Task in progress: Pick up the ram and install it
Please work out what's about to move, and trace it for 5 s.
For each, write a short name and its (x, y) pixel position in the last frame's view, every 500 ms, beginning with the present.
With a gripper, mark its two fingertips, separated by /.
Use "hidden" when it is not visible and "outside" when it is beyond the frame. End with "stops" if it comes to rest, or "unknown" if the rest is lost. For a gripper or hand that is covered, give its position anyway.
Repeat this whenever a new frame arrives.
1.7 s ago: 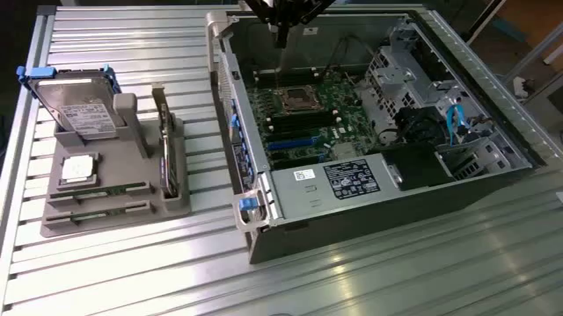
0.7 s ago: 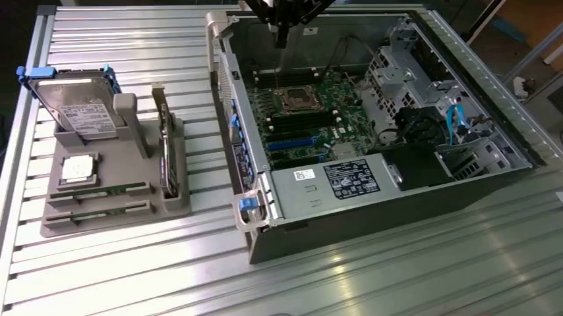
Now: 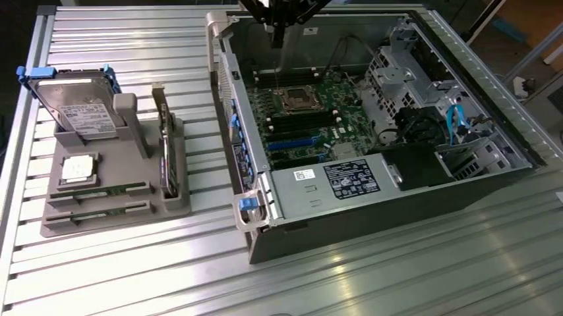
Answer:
gripper: (277, 41)/(277, 41) (266, 42)/(266, 42) (257, 42)/(257, 42) (247, 43)/(246, 43) (237, 44)/(237, 44) (227, 44)/(227, 44) (215, 45)/(215, 45) (204, 45)/(204, 45) (192, 46)/(191, 46) (179, 47)/(178, 47) (165, 48)/(164, 48)

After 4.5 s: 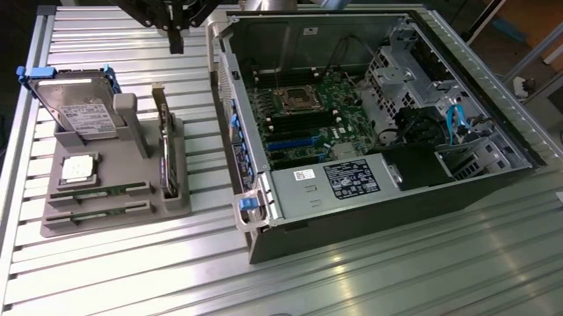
gripper: (179, 47)/(178, 47) (165, 48)/(164, 48) (150, 48)/(150, 48) (135, 49)/(135, 49) (122, 50)/(121, 50) (107, 51)/(107, 51) (94, 52)/(94, 52) (81, 52)/(81, 52) (80, 52)/(79, 53) (79, 56)/(79, 56) (79, 63)/(78, 63)

